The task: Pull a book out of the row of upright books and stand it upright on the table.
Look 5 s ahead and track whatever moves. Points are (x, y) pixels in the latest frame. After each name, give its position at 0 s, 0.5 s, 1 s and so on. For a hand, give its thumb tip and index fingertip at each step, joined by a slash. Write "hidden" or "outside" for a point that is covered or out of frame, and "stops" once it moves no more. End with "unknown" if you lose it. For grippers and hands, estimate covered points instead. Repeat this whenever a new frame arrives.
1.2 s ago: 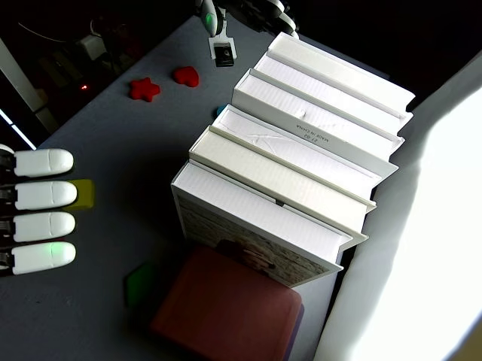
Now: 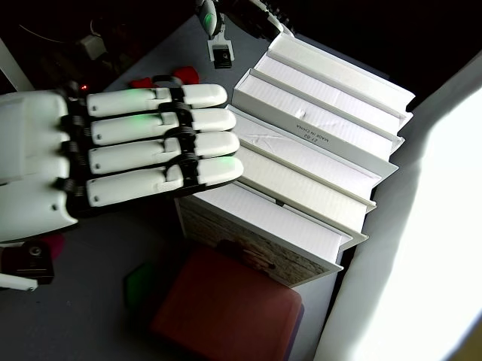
white book with dark cover and creased top: (286, 165) (286, 165) (266, 154) (229, 135) (205, 124) (196, 120) (195, 120) (192, 121) (189, 122) (173, 118) (138, 108)
left robot hand: (113, 109)/(227, 94) (139, 113)/(246, 116) (108, 77)/(216, 106) (60, 56)/(165, 81) (25, 49)/(126, 55) (45, 29)/(103, 31) (165, 41)/(91, 113) (171, 53)/(106, 123) (177, 65)/(120, 133) (164, 65)/(115, 129) (120, 50)/(81, 105)

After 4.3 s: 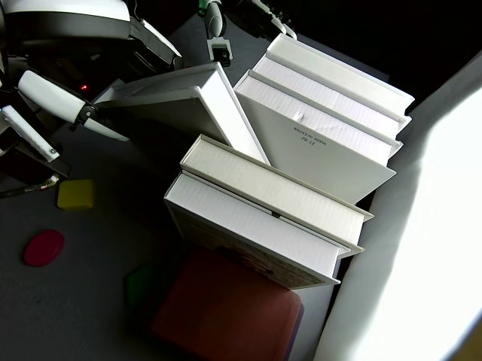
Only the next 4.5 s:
white book with dark cover and creased top: (187, 122) (152, 112) (117, 102) (94, 97) (120, 111) (145, 125) (155, 116) (156, 109) stops
cream hardcover book: (267, 204) (270, 198) (272, 193) (274, 189) (276, 190) stops
white book with photo cover: (251, 231) (253, 227) (256, 223) stops
left robot hand: (181, 71)/(129, 139) (138, 56)/(95, 115) (95, 41)/(60, 90) (67, 30)/(47, 67) (98, 39)/(119, 49) (129, 47)/(191, 30) (138, 39)/(209, 21) (111, 48)/(185, 34) (65, 72)/(142, 60) (19, 96)/(99, 86)
right robot hand: (216, 37)/(296, 39) (216, 36)/(296, 39) (215, 35)/(296, 40) (215, 34)/(297, 40) (218, 33)/(300, 41) (220, 32)/(303, 42) (221, 36)/(301, 42) (221, 30)/(302, 38) (220, 18)/(303, 31) (219, 6)/(305, 25)

